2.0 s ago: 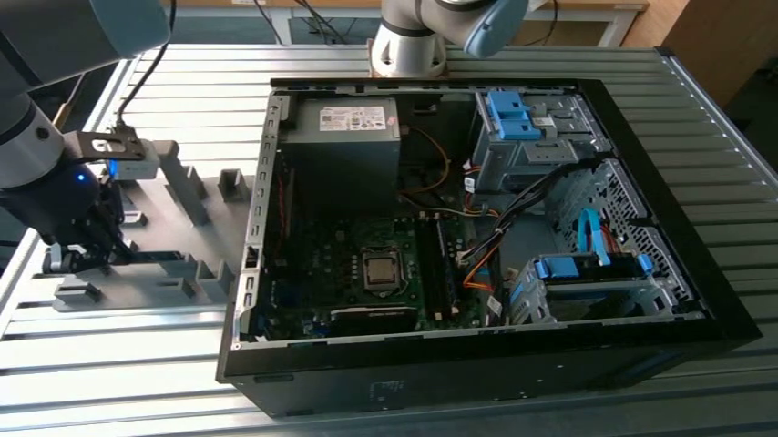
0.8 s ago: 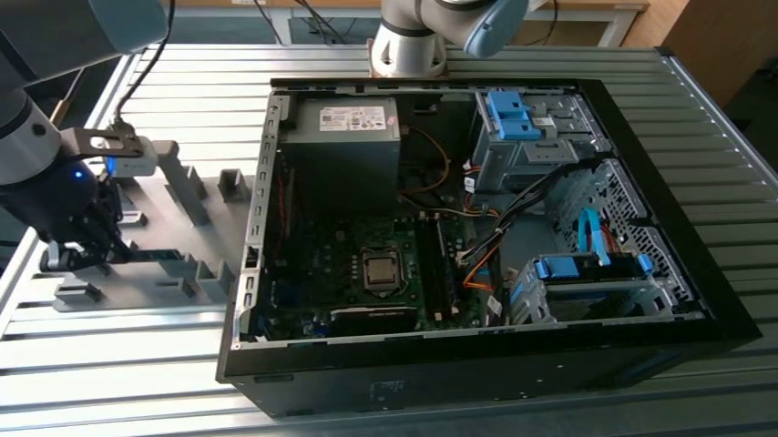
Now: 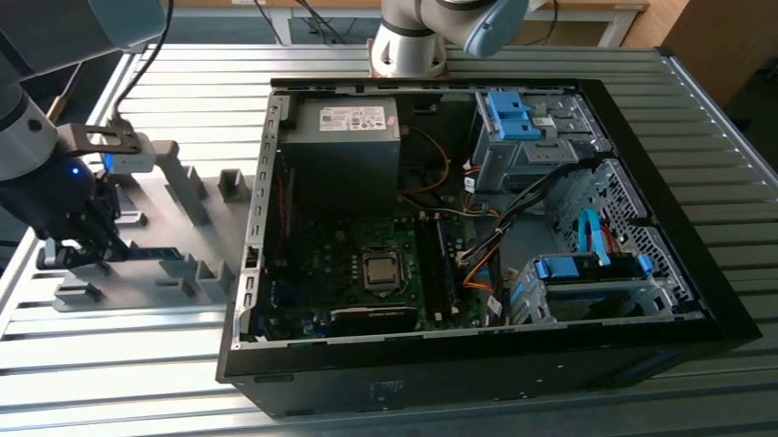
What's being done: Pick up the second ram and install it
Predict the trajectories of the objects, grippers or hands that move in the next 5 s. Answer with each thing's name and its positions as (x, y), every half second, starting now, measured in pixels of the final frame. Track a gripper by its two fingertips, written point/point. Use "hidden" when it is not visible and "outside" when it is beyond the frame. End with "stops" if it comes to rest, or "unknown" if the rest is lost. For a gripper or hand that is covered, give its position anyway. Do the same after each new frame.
RAM stick: (122, 256) (120, 255) (119, 253) (117, 251) (115, 249) (114, 247) (112, 246) (111, 244) (110, 242) stops
gripper: (124, 253)/(123, 256) (123, 252)/(122, 255) (122, 251)/(121, 254) (120, 249)/(119, 252) (119, 248)/(118, 251) (117, 246)/(116, 249) (116, 245)/(115, 248) (114, 243)/(113, 246) (113, 241)/(111, 244) stops

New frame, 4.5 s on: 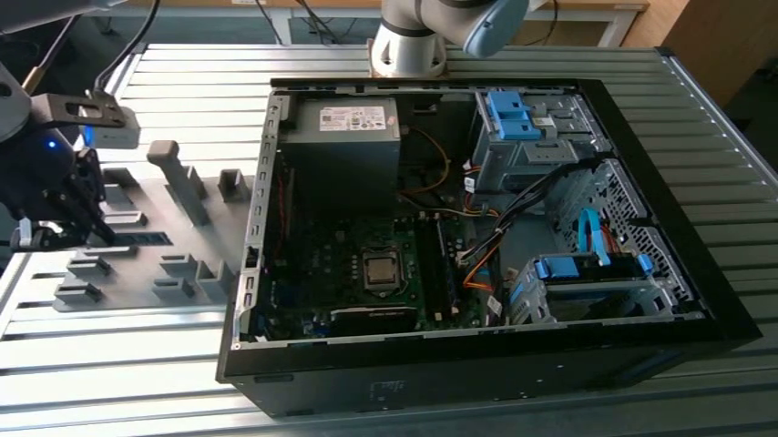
RAM stick: (108, 240) (107, 239) (106, 237) (104, 235) (102, 233) (100, 231) (99, 229) stops
gripper: (111, 240)/(110, 243) (109, 238)/(108, 241) (107, 236)/(106, 239) (106, 234)/(104, 237) (104, 232)/(103, 236) (102, 231)/(101, 234) (100, 229)/(99, 232) stops

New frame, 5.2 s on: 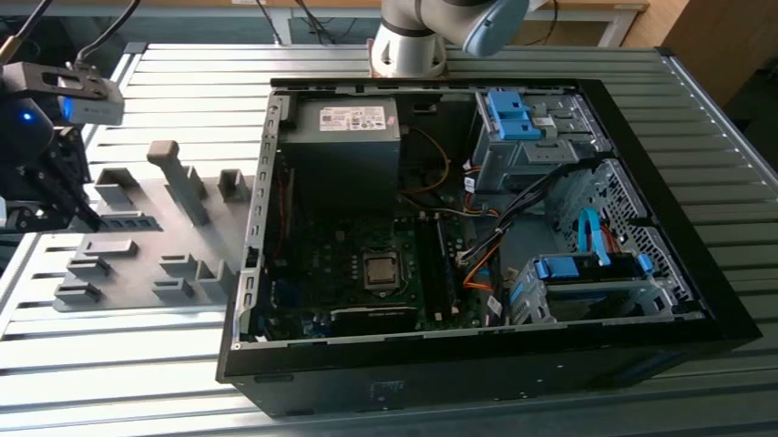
RAM stick: (96, 225) (95, 224) (94, 222) (92, 221) (91, 220) (90, 218) (88, 217) (87, 215) stops
gripper: (97, 225)/(96, 228) (96, 224)/(95, 228) (95, 223)/(94, 227) (94, 222)/(92, 225) (92, 221)/(91, 224) (91, 219)/(89, 222) (90, 218)/(88, 221) stops

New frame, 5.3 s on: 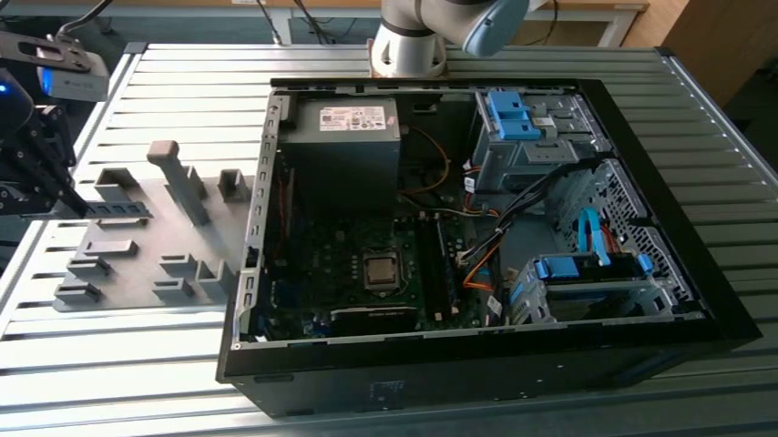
RAM stick: (83, 211) (81, 210) (79, 207) (77, 205) (75, 203) (75, 202) (74, 201) (71, 199) (69, 197) (67, 194) (65, 192)
gripper: (85, 213)/(83, 216) (83, 211)/(81, 214) (80, 208)/(79, 211) (78, 206)/(77, 209) (76, 204)/(75, 207) (75, 203)/(74, 206) (74, 202)/(73, 205) (72, 200)/(71, 203) (71, 198)/(69, 202) (69, 196)/(67, 199) (66, 193)/(64, 197)

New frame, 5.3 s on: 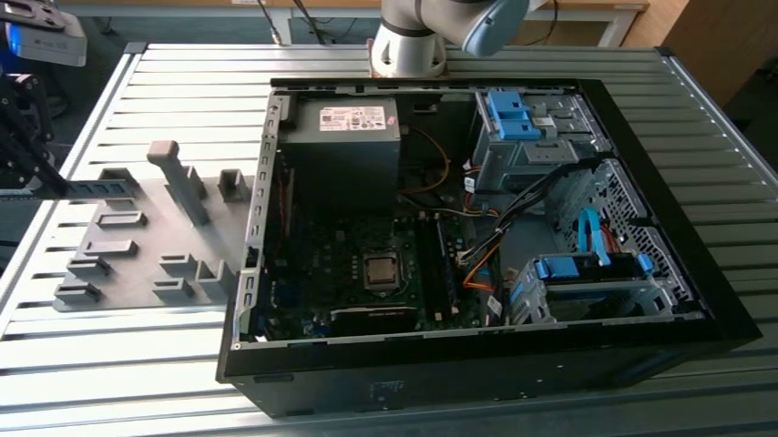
RAM stick: (63, 191) (60, 187) (57, 184) (55, 182) (51, 178) (48, 175) (44, 171) (41, 166) (38, 163) (35, 161) (32, 158)
gripper: (65, 192)/(63, 196) (62, 190)/(60, 193) (60, 187)/(58, 191) (57, 185)/(56, 188) (54, 182)/(53, 185) (51, 178)/(49, 181) (47, 174)/(45, 178) (43, 170)/(41, 174) (41, 167)/(38, 171) (38, 165)/(36, 169) (35, 162)/(33, 166)

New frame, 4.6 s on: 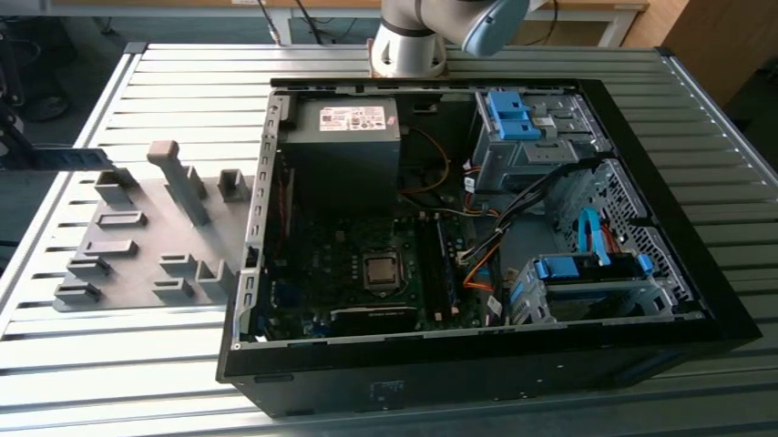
RAM stick: (34, 160) (31, 157) (29, 154) (26, 151) (23, 147) (18, 141) (15, 137) (15, 135) (21, 135) (26, 135) (32, 135)
gripper: (38, 164)/(36, 168) (35, 162)/(33, 165) (32, 159)/(30, 162) (29, 156)/(27, 160) (26, 152)/(24, 156) (21, 147)/(18, 151) (15, 142)/(13, 145) (15, 141)/(13, 145) (20, 141)/(18, 145) (27, 141)/(25, 145) (33, 141)/(31, 145)

